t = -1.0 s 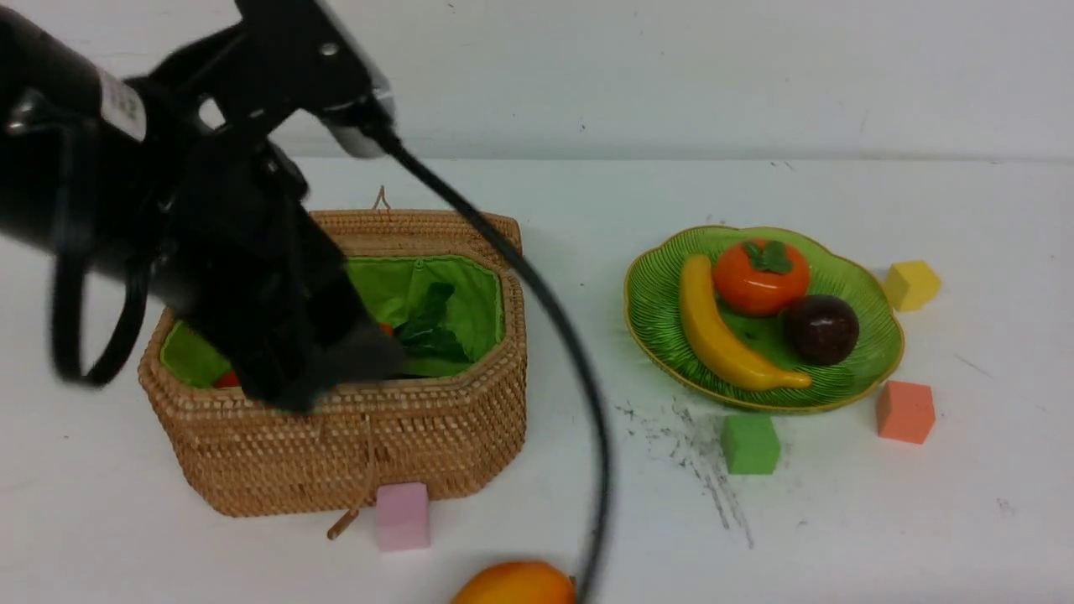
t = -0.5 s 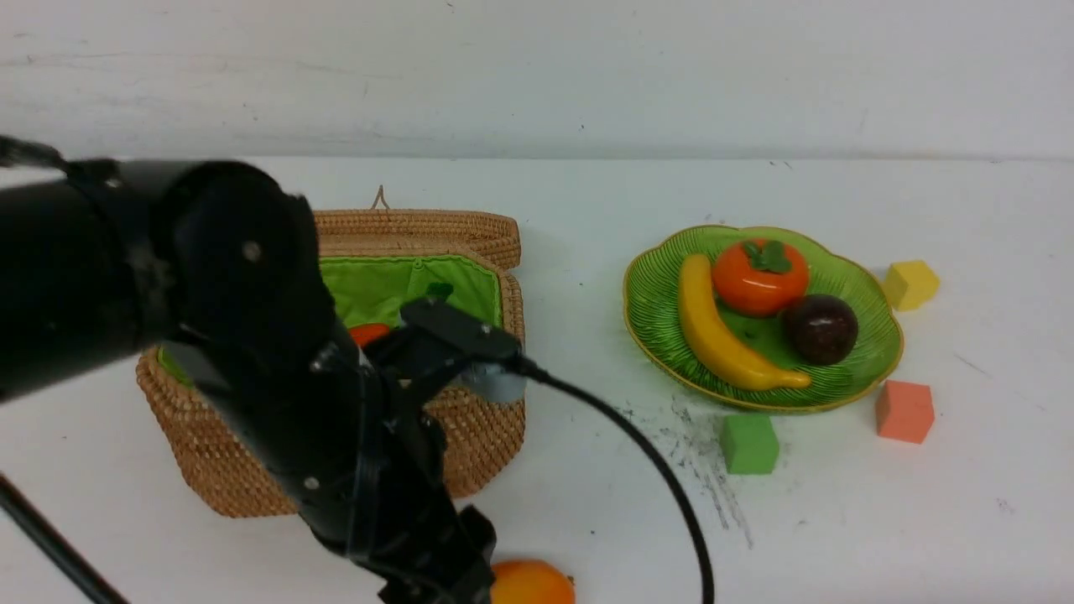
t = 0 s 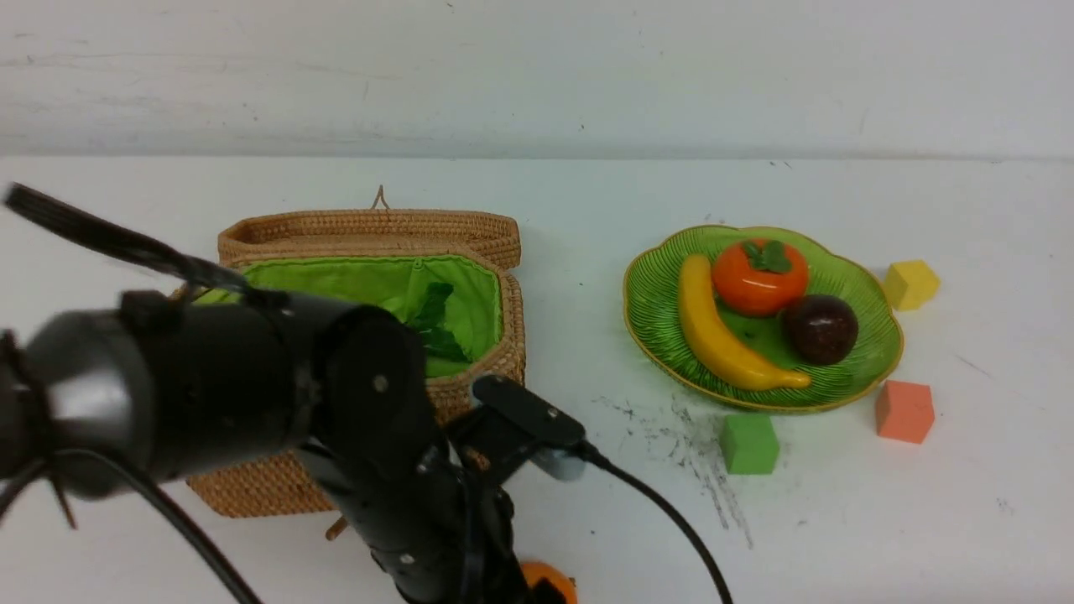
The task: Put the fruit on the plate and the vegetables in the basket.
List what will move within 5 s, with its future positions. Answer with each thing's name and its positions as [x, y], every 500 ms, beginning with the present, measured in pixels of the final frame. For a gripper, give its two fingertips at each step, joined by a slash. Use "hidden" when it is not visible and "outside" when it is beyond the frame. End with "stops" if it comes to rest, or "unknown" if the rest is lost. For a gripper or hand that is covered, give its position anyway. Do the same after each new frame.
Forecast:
orange-yellow mango: [513, 599] [528, 599] [620, 516] [731, 277] [695, 257] [681, 296] [676, 326] [684, 332] stops
yellow banana: [722, 339] [722, 339] [722, 339] [722, 339] [722, 339] [730, 339] [738, 338] stops
robot's left gripper: [468, 597]/outside outside [569, 566]/outside [716, 282]/[781, 319] [662, 269]/[722, 297] [669, 277]/[742, 300] [651, 223]/[715, 250] outside outside outside outside

